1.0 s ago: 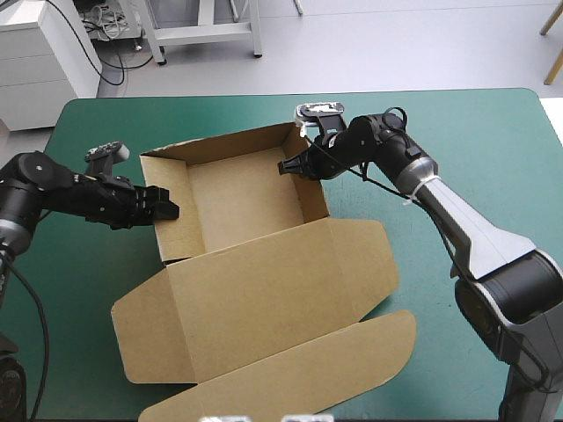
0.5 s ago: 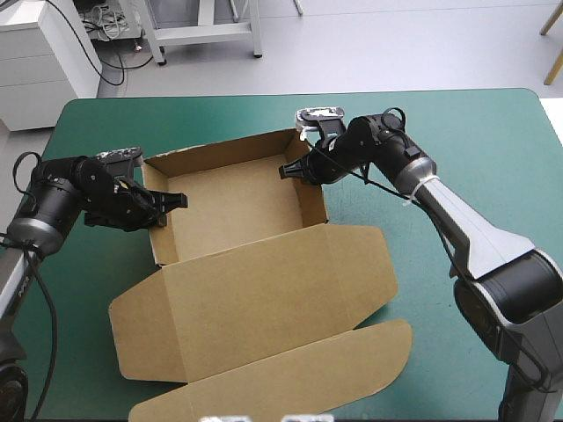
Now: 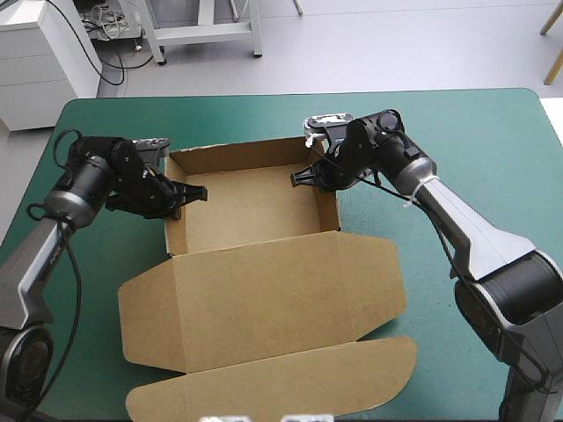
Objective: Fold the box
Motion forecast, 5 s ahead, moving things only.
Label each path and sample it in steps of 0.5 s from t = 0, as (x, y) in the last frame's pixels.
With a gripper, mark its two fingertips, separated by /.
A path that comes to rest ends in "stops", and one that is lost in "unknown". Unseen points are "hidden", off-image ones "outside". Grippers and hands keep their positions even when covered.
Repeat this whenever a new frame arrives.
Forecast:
brown cardboard box: (265, 289) (274, 294) (284, 299) (290, 302) (290, 302) (290, 302) (290, 302) (297, 301) (316, 300) (412, 276) (486, 261)
left gripper: (180, 207)/(178, 216) (203, 207)/(201, 217) (225, 208)/(224, 217) (239, 208)/(239, 217) (223, 165)/(220, 172) (194, 148)/(196, 156) (173, 198)/(181, 219) (155, 256)/(167, 289) (141, 325)/(153, 368) (139, 339)/(151, 382) (138, 347)/(150, 390)
right gripper: (322, 189)/(328, 188) (331, 190)/(337, 189) (340, 192)/(347, 191) (344, 179)/(351, 178) (353, 163)/(362, 162) (354, 190)/(373, 185) (351, 206)/(371, 202) (354, 214)/(372, 210) (368, 207)/(376, 204) outside outside

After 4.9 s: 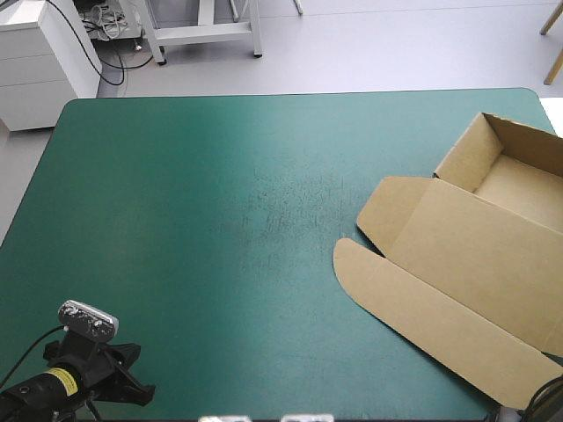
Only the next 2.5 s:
brown cardboard box: (484, 258) (493, 266) stops
left gripper: (138, 347)/(150, 390) (138, 347)/(150, 390) (138, 347)/(150, 390) (139, 347)/(150, 392) (142, 348)/(152, 394) (155, 354)/(160, 399)
right gripper: outside outside outside (515, 286)/(560, 280) (492, 345)/(543, 344) (489, 364)/(541, 367)

